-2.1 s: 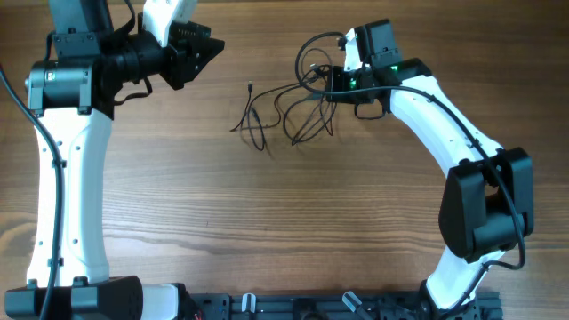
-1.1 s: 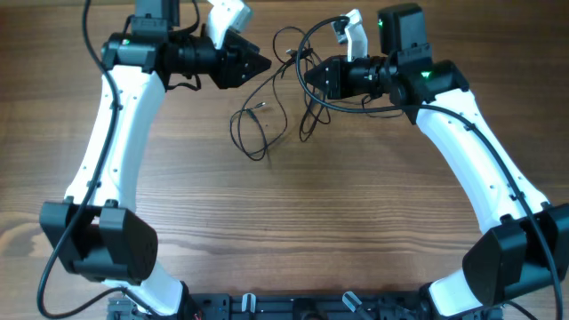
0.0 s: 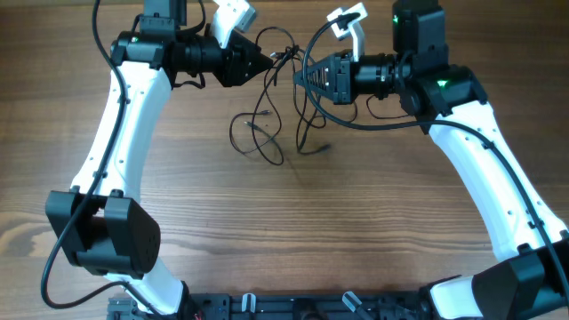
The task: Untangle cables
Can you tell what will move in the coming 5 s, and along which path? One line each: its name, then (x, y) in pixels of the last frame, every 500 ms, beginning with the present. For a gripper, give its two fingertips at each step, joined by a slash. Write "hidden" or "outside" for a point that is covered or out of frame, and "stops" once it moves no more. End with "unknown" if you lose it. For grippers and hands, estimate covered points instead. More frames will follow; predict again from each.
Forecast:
tangled black cables: (282, 102) (282, 104) (282, 105) (271, 108) stops
robot's left gripper: (261, 52)/(271, 63) (266, 44)/(275, 57) (270, 49)/(270, 49) stops
robot's right gripper: (295, 78)/(296, 78) (295, 80)/(295, 80) (295, 82)/(295, 82) (306, 89)/(341, 88) (291, 97)/(311, 94) (280, 101)/(297, 97) (275, 92)/(294, 90) (280, 87)/(303, 86) (297, 93)/(322, 91) (267, 101)/(293, 98) (255, 99)/(282, 97)

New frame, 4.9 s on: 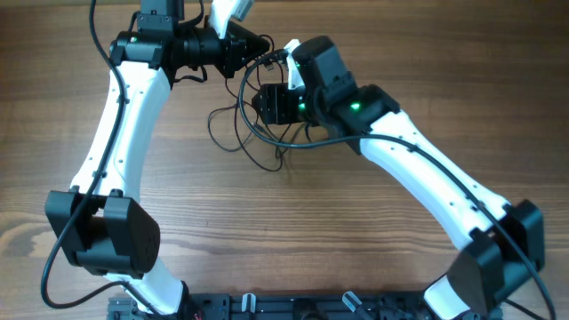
tangled black cables: (268, 108) (267, 107) (280, 102) (293, 98) (307, 90) (338, 94) (358, 101) (347, 102) (324, 111) (318, 119) (321, 122)
robot's left gripper: (268, 46)/(268, 46) (268, 46)/(268, 46) (268, 47)/(268, 47) (266, 44)/(266, 44) (270, 45)/(270, 45) (259, 44)/(260, 44) (241, 42)/(245, 45) stops
robot's right gripper: (254, 102)/(281, 99) (266, 78)/(294, 78) (288, 75)/(288, 75) (327, 68)/(328, 68) (384, 62)/(385, 62) (425, 63)/(426, 63) (414, 69)/(414, 69) (366, 64)/(366, 64) (306, 81)/(306, 81) (274, 95)/(275, 95) (261, 90)/(278, 88)

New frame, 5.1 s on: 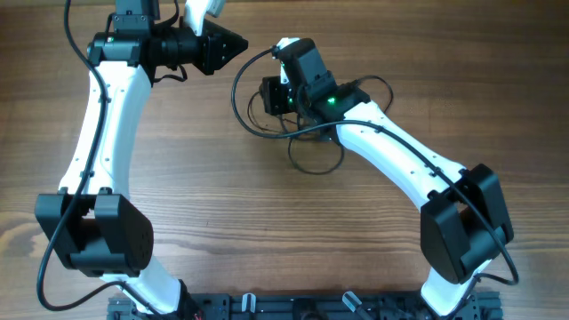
robot's left gripper: (242, 41)/(247, 44) (243, 42)/(247, 45) (271, 50)/(279, 57) (293, 58)/(300, 66) (319, 71)/(326, 77) (325, 82)/(332, 88) (340, 99)/(345, 104) (333, 97)/(339, 102) (326, 105)/(333, 110) (328, 111)/(329, 111) (334, 105)/(334, 105)
robot's right gripper: (261, 89)/(282, 86) (298, 79)/(321, 78) (356, 82)/(382, 86) (357, 95)/(382, 98) (381, 95)/(405, 100) (394, 92)/(418, 99) (394, 92)/(418, 99) (393, 91)/(418, 99) (393, 88)/(417, 96) stops

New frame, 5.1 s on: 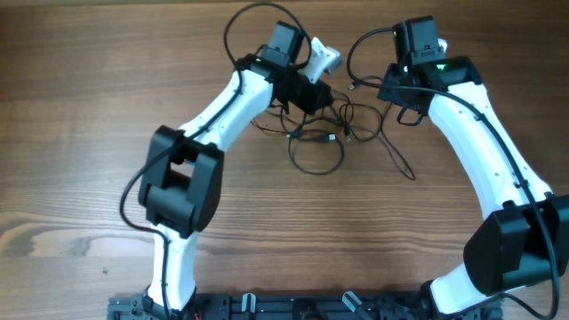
tangled black cables: (326, 123) (297, 98) (294, 98) (292, 93) (297, 98) (300, 103) (303, 102) (309, 101) (313, 100) stops
robot's left gripper: (332, 98)/(332, 98) (297, 42)/(297, 42) (301, 42)/(301, 42) (295, 26)/(295, 27) (273, 15)/(273, 15) (255, 16)/(262, 20) (261, 37)/(274, 44) (304, 69)/(313, 75) (311, 73)/(318, 79) (314, 80)/(321, 85) (326, 85)/(326, 85)
robot's right gripper: (390, 87)/(416, 95) (355, 85)/(380, 89) (323, 92)/(346, 89) (337, 85)/(338, 85) (361, 83)/(361, 83) (349, 81)/(349, 81) (354, 59)/(354, 59) (357, 50)/(357, 50) (363, 42)/(363, 42) stops

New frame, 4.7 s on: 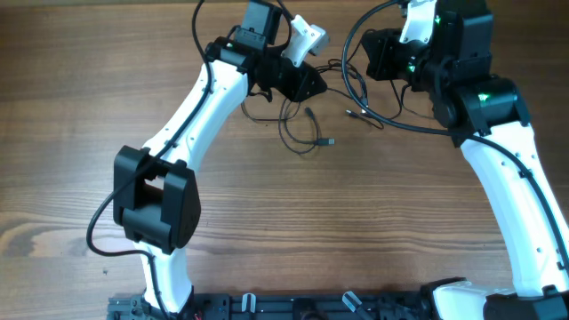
tangled black cables: (316, 100) (316, 100) (317, 101) (317, 101) (319, 104) (321, 106) (315, 105) (312, 113) (314, 120) stops
robot's left gripper: (320, 83)/(326, 88) (325, 84)/(325, 84) (325, 80)/(325, 80) (320, 74)/(331, 87) (313, 72)/(317, 78) (311, 71)/(312, 72) (312, 65)/(312, 66) (310, 55)/(311, 57) (321, 63)/(322, 65) stops
robot's right gripper: (363, 39)/(364, 39) (365, 48)/(366, 48) (376, 59)/(376, 59) (364, 56)/(364, 56) (366, 58)/(367, 58) (374, 66)/(374, 66) (366, 83)/(383, 84) (354, 51)/(390, 53) (339, 55)/(371, 58) (346, 57)/(359, 59) (352, 65)/(353, 65)

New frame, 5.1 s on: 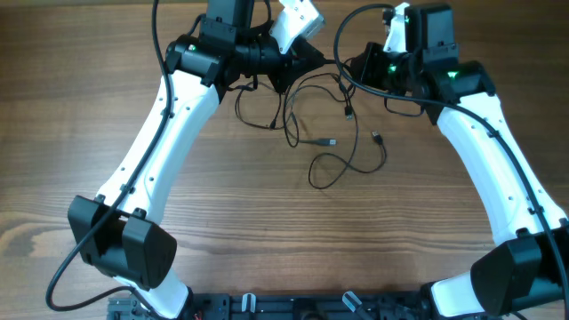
tangled black cables: (314, 118) (324, 103) (373, 100) (370, 101) (364, 101) (360, 104) (356, 106) (355, 105) (354, 104) (350, 105) (345, 106)
robot's left gripper: (322, 59)/(323, 60) (320, 57)/(321, 58) (301, 48)/(302, 49) (300, 43)/(310, 57) (312, 50)/(320, 65) (336, 62)/(341, 77) (339, 64)/(344, 79) (342, 71)/(343, 74) (342, 69)/(342, 70) (311, 50)/(311, 51) (304, 49)/(304, 49)
robot's right gripper: (353, 62)/(353, 62) (404, 45)/(404, 45) (459, 56)/(459, 56) (418, 44)/(419, 44) (396, 42)/(396, 43) (372, 47)/(372, 47) (363, 42)/(363, 42) (362, 41)/(362, 41) (363, 45)/(363, 45) (368, 52)/(368, 52) (395, 65)/(395, 65)

